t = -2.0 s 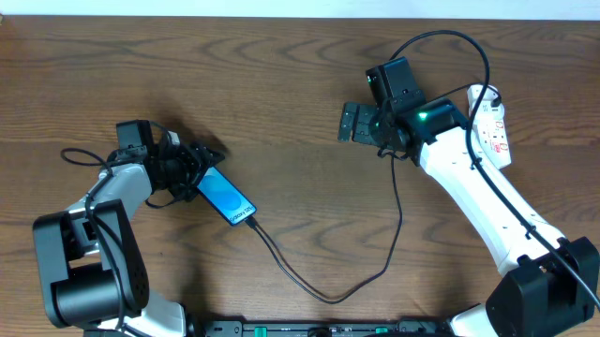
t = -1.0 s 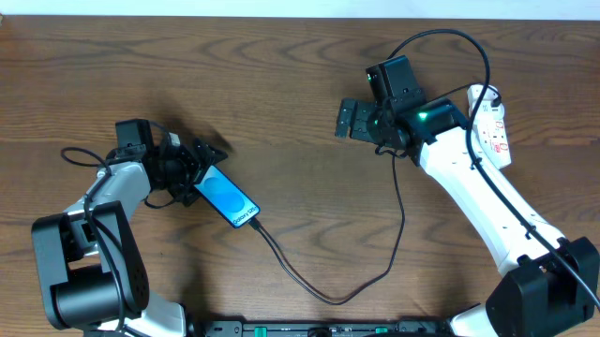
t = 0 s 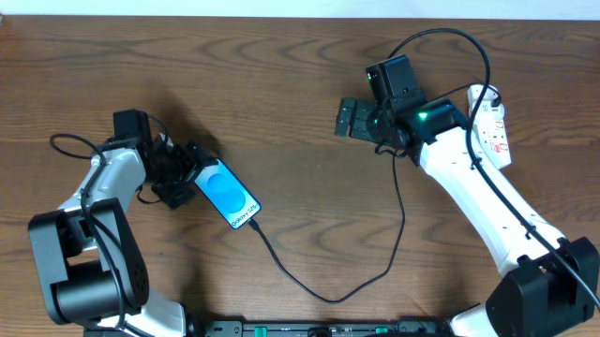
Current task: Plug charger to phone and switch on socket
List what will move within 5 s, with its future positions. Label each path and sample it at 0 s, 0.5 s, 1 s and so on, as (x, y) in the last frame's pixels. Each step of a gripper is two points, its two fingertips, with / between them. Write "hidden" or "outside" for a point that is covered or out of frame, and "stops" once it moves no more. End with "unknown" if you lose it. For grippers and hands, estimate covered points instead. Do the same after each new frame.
robot's left gripper: (193, 189)/(216, 161) (172, 161)/(213, 145) (174, 142)/(223, 139) stops
robot's right gripper: (340, 118)/(384, 128) (342, 118)/(386, 128) (342, 119)/(386, 129) (366, 137)/(409, 149) (483, 123)/(520, 149) (511, 119)/(549, 137) (508, 99)/(542, 114) (479, 113)/(510, 125) (477, 122)/(509, 131) (480, 103)/(512, 111) (472, 104)/(505, 113)

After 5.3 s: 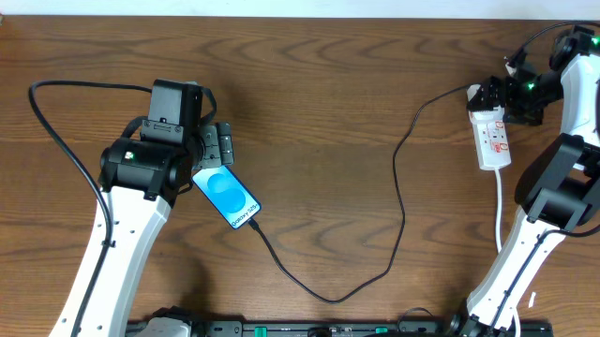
robot's right gripper: (471, 107)/(504, 119) (468, 109)/(501, 121) (470, 105)/(503, 116) (466, 110)/(498, 120) (465, 113)/(497, 123) (465, 114)/(498, 124) (477, 105)/(513, 119) (509, 87)/(552, 110) stops

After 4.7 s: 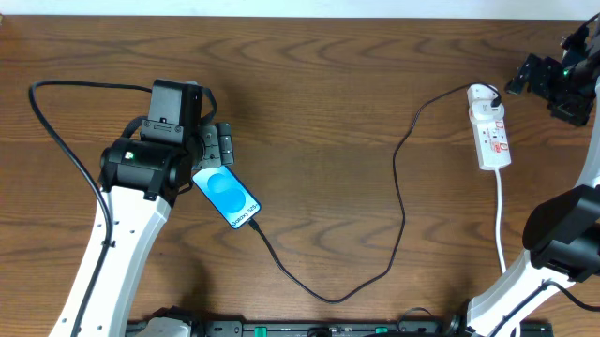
robot's left gripper: (172, 142)/(222, 138) (173, 143)/(222, 139) (172, 156)/(220, 151) (171, 178)/(217, 173) (170, 186)/(215, 182) (172, 189)/(215, 186) (155, 193)/(199, 186) (144, 197)/(187, 186) (144, 197)/(187, 186) (158, 192)/(204, 191) (154, 186)/(202, 186)

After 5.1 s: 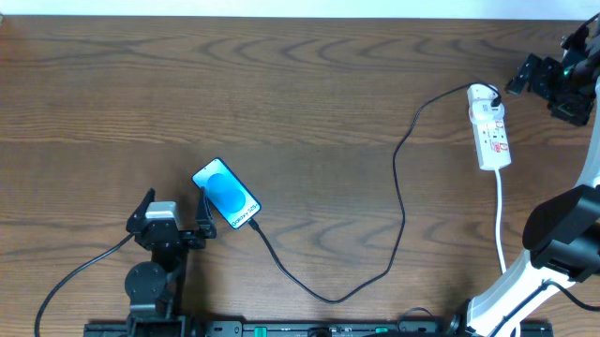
robot's left gripper: (156, 191)/(203, 191) (153, 192)/(200, 190) (137, 195)/(184, 189) stops
robot's right gripper: (510, 87)/(552, 111) (510, 87)/(552, 111) (510, 87)/(552, 111) (510, 87)/(552, 111) (510, 87)/(552, 111) (514, 74)/(556, 98) (459, 65)/(498, 79) (442, 93)/(489, 96) (441, 132)/(489, 132) (433, 178)/(479, 177) (435, 184)/(481, 185)

